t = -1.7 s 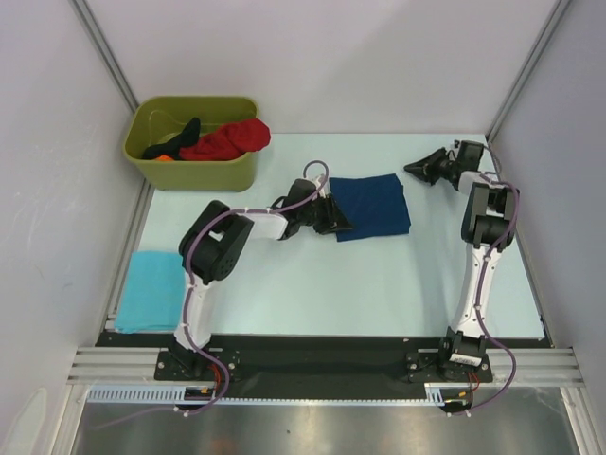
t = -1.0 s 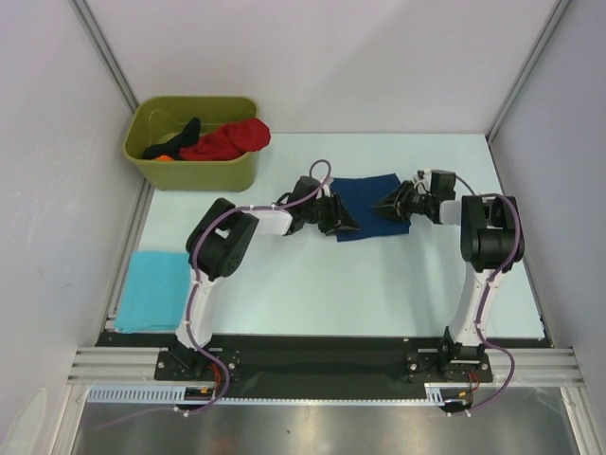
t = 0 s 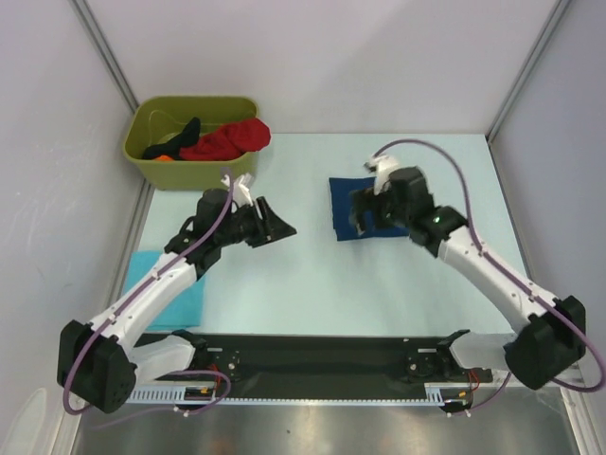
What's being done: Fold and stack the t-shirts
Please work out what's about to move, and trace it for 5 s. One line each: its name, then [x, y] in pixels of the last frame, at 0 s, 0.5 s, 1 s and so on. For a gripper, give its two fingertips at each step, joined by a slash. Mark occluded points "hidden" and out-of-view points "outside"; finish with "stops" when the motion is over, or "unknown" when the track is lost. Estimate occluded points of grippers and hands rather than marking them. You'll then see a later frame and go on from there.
navy blue t-shirt: [369, 207] [369, 207] [369, 207] [368, 206] [368, 209] [368, 214] [367, 218] [366, 221] [360, 229] [317, 233] [252, 235]
robot's left gripper: [286, 234]/[295, 230] [271, 259]/[280, 255] [266, 261]/[274, 255] [266, 256]/[277, 243] [304, 237]/[314, 217] [334, 230]/[342, 207] [343, 230]/[351, 207] [349, 216]/[353, 199] [341, 213]/[341, 213] [299, 210]/[299, 210] [223, 214]/[223, 214]
robot's right gripper: [352, 219]/[382, 208] [358, 271]/[362, 243] [354, 250]/[354, 226] [350, 232]/[350, 231] [355, 226]/[355, 226] [363, 230]/[363, 230] [365, 224]/[365, 224] [366, 224]/[366, 224] [358, 240]/[378, 213] [367, 223]/[403, 216] [356, 245]/[390, 236]

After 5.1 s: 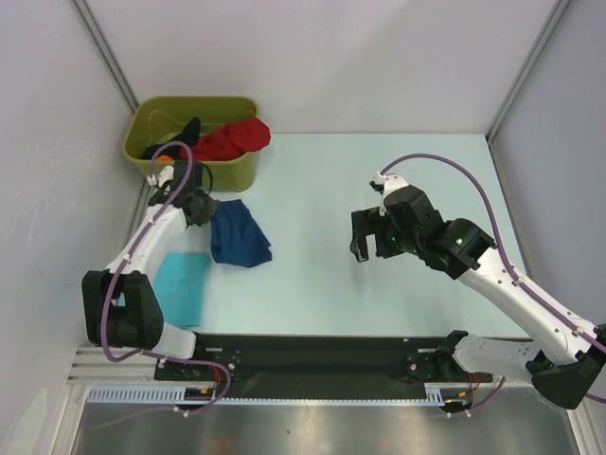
navy blue t-shirt: [238, 235] [199, 243] [181, 247] [170, 250] [164, 254] [167, 263] [167, 264] [167, 266] stops
robot's left gripper: [212, 214]/[212, 214] [163, 224]/[163, 224] [144, 230]/[144, 230] [133, 231]/[133, 231] [126, 232]/[126, 232] [131, 243]/[131, 243] [131, 246]/[131, 246] [127, 250]/[127, 250] [130, 253]/[130, 253] stops
robot's right gripper: [352, 247]/[386, 238] [343, 244]/[375, 234] [340, 245]/[372, 234] [337, 247]/[368, 236] [337, 249]/[367, 238] [321, 248]/[349, 244] [230, 261]/[243, 270] [194, 266]/[204, 278] [200, 279]/[207, 287] [191, 278]/[197, 283] [193, 280]/[200, 285]

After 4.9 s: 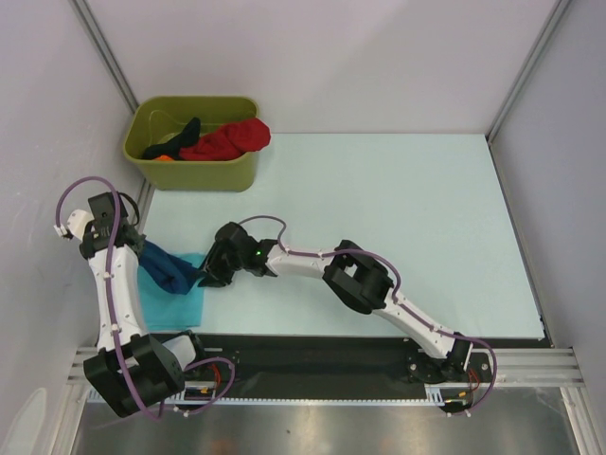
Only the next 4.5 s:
navy blue t-shirt: [169, 269] [168, 269] [167, 268] [167, 267] [168, 265] [170, 263] [170, 268] [165, 285] [161, 292] [158, 292]
robot's left gripper: [131, 256]/[131, 256] [132, 257]/[132, 257] [130, 258]/[130, 258] [131, 258]/[131, 258] [130, 265]/[130, 265] [130, 264]/[130, 264] [131, 278]/[131, 278] [123, 317]/[132, 285] [193, 259]/[216, 233] [254, 281]/[266, 272]
robot's right gripper: [193, 280]/[200, 285] [191, 277]/[196, 281] [191, 273]/[194, 275] [193, 270]/[193, 270] [202, 249]/[202, 249] [203, 252]/[203, 252] [224, 238]/[233, 243] [274, 203]/[283, 209] [322, 232]/[335, 239] [369, 279]/[380, 296]

